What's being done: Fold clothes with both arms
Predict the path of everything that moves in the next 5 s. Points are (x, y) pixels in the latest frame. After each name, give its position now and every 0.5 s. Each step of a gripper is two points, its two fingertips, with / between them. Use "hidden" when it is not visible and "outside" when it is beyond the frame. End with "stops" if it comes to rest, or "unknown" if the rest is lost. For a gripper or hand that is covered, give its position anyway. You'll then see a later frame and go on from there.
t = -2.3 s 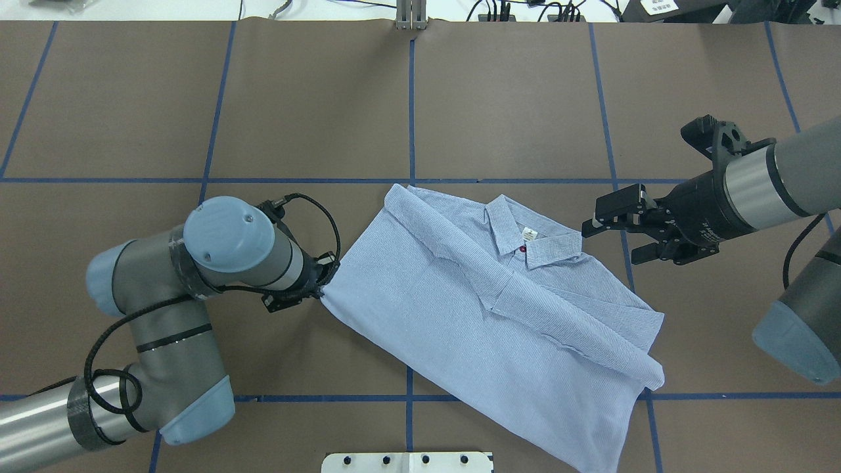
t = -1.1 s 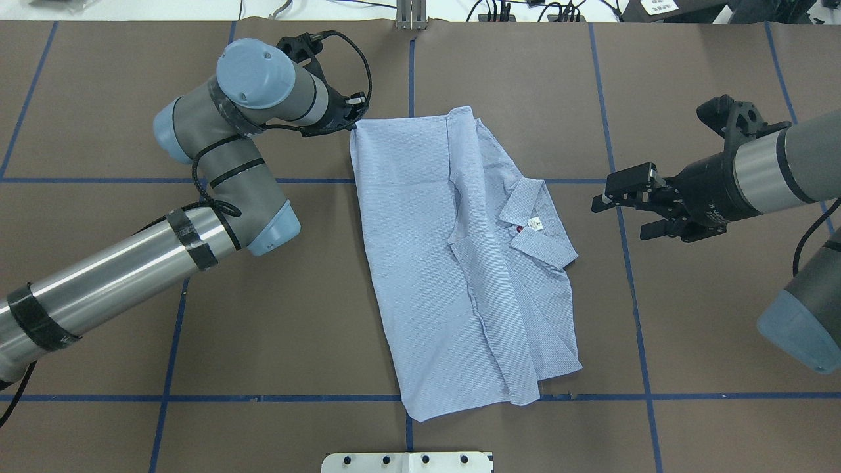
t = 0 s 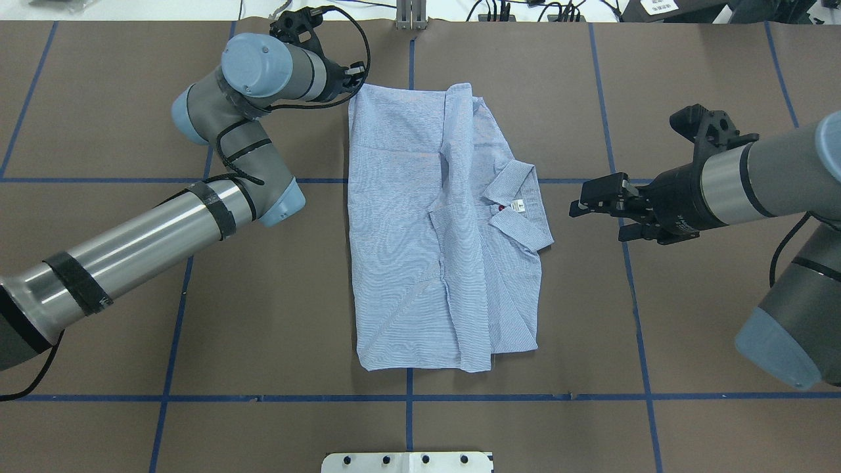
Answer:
robot's left gripper: (353, 86)/(353, 86) (318, 85)/(351, 72) (252, 111)/(294, 100) (220, 136)/(264, 125) (218, 139)/(263, 127) (223, 142)/(267, 131) (240, 155)/(284, 142) (253, 165)/(296, 151) (260, 166)/(304, 151) (259, 169)/(303, 154) (261, 174)/(305, 160)
robot's right gripper: (572, 211)/(617, 233) (561, 211)/(607, 226) (514, 202)/(568, 209) (456, 202)/(509, 202) (437, 211)/(486, 208) (435, 225)/(483, 221) (453, 225)/(500, 218) (520, 217)/(568, 206) (533, 207)/(583, 195) (487, 217)/(536, 203) (475, 233)/(522, 217)

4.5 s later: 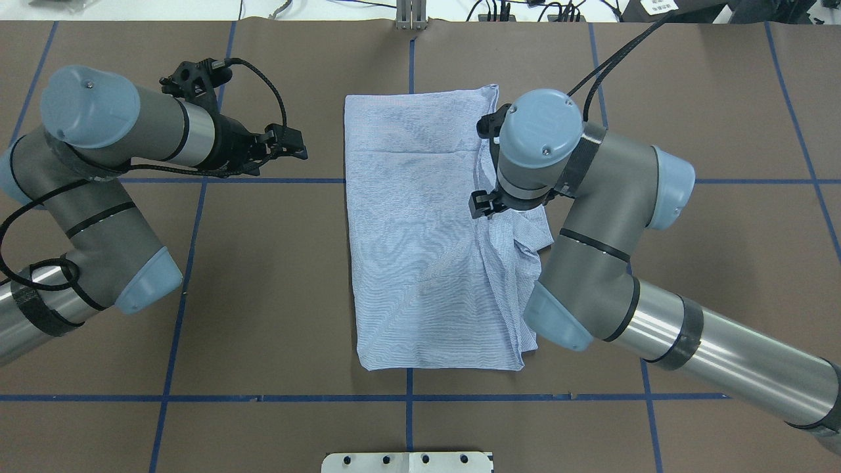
robot's left gripper: (259, 169)/(303, 155) (262, 175)/(305, 160) (263, 176)/(307, 161) (265, 177)/(308, 162) (270, 183)/(313, 169) (272, 188)/(316, 173) (278, 191)/(321, 176) (289, 203)/(333, 188) (314, 268)/(358, 251) (331, 341)/(377, 322) (347, 380)/(390, 363)
robot's right gripper: (484, 219)/(534, 205) (475, 234)/(521, 218) (476, 239)/(521, 223) (477, 240)/(521, 224) (484, 236)/(529, 221) (509, 223)/(554, 207) (545, 215)/(590, 197) (534, 220)/(582, 203) (533, 229)/(586, 218) (533, 235)/(588, 229) (530, 236)/(586, 232)

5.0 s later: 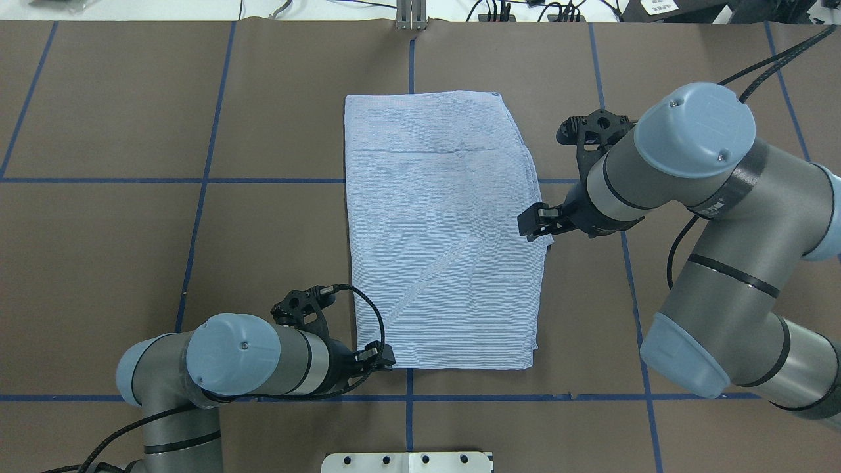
robot's left gripper: (346, 379)/(389, 362) (356, 372)/(390, 359) (360, 361)/(391, 347) (368, 357)/(399, 344) (370, 350)/(392, 341) (375, 346)/(381, 344) stops
robot's right gripper: (530, 236)/(586, 232) (530, 236)/(586, 232) (531, 236)/(586, 232) (531, 236)/(587, 233) (531, 236)/(586, 233) (530, 237)/(586, 233) (528, 238)/(584, 236) (503, 262)/(559, 269) (492, 294)/(544, 311) (494, 323)/(543, 345) (493, 342)/(541, 363)

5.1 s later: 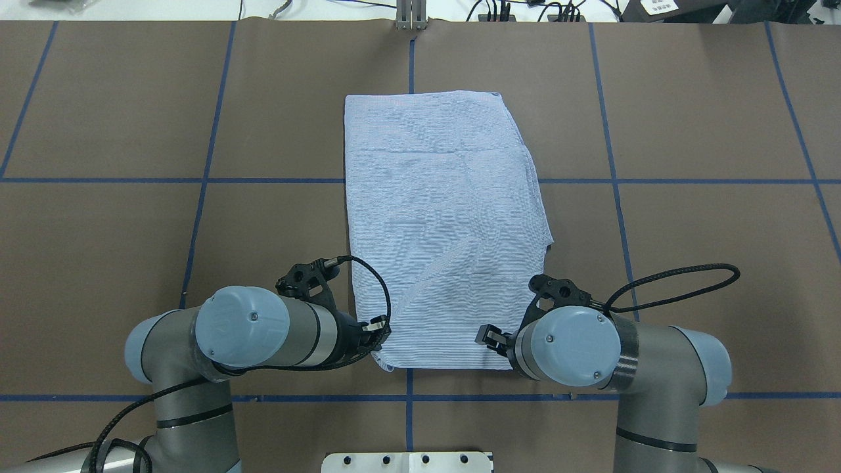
light blue striped shirt: (444, 233) (444, 233) (444, 233) (444, 233) (444, 233) (444, 233) (444, 233) (444, 233) (440, 246) (437, 270) (430, 282)
robot's left gripper: (377, 343)/(377, 343) (376, 344)/(377, 343) (376, 345)/(377, 344) (376, 345)/(377, 345) (376, 345)/(377, 345) (376, 345)/(376, 344) (376, 344)/(376, 344) (380, 344)/(380, 344) (374, 353)/(375, 353) (367, 379)/(368, 379) (354, 428)/(355, 427)
robot's right gripper: (493, 343)/(541, 365) (486, 345)/(534, 366) (485, 345)/(532, 365) (488, 344)/(535, 364) (489, 345)/(535, 364) (497, 346)/(523, 358) (508, 347)/(510, 348) (504, 342)/(505, 343) (501, 351)/(503, 352) (504, 374)/(505, 374) (500, 410)/(501, 411)

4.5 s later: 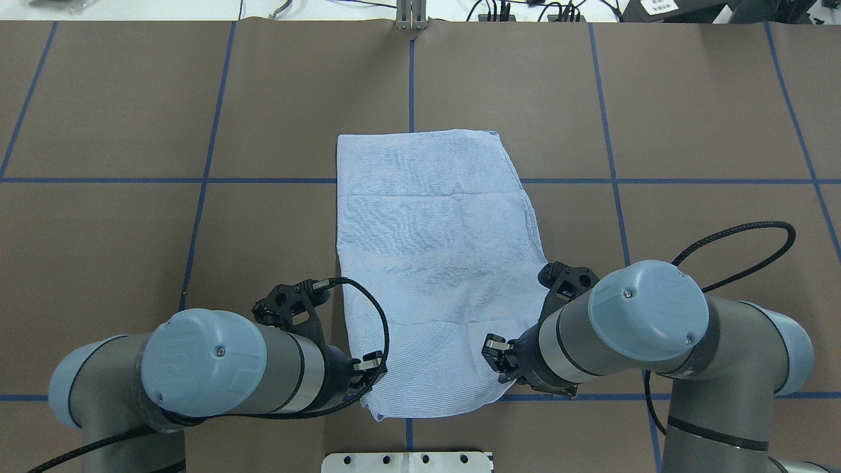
light blue striped shirt: (436, 272) (429, 283) (422, 294) (421, 288) (425, 265) (425, 253) (422, 249) (420, 244) stops
robot's left gripper: (366, 383)/(367, 382) (353, 431)/(354, 430) (350, 432)/(351, 432) (339, 367)/(340, 367) (343, 286)/(344, 285) (342, 249)/(343, 249) (339, 220)/(340, 220) (339, 203)/(340, 203) (331, 197)/(338, 195) (297, 191)/(341, 173) (265, 163)/(312, 147)
robot's right gripper: (503, 377)/(505, 377) (499, 413)/(501, 413) (492, 395)/(493, 396) (484, 301)/(486, 301) (479, 232)/(480, 232) (468, 210)/(470, 210) (460, 204)/(462, 204) (448, 197)/(449, 198) (438, 182)/(467, 191) (430, 166)/(476, 182) (463, 147)/(511, 160)

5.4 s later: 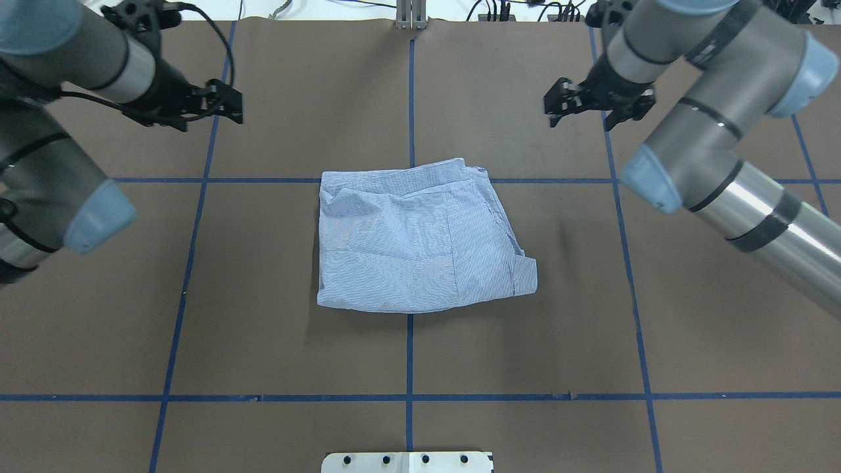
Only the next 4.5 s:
robot's left gripper: (189, 127)/(240, 120) outside/(46, 114) outside outside outside outside outside outside stops
robot's right gripper: (552, 124)/(602, 128) (725, 116)/(776, 110) outside outside outside outside outside outside outside outside

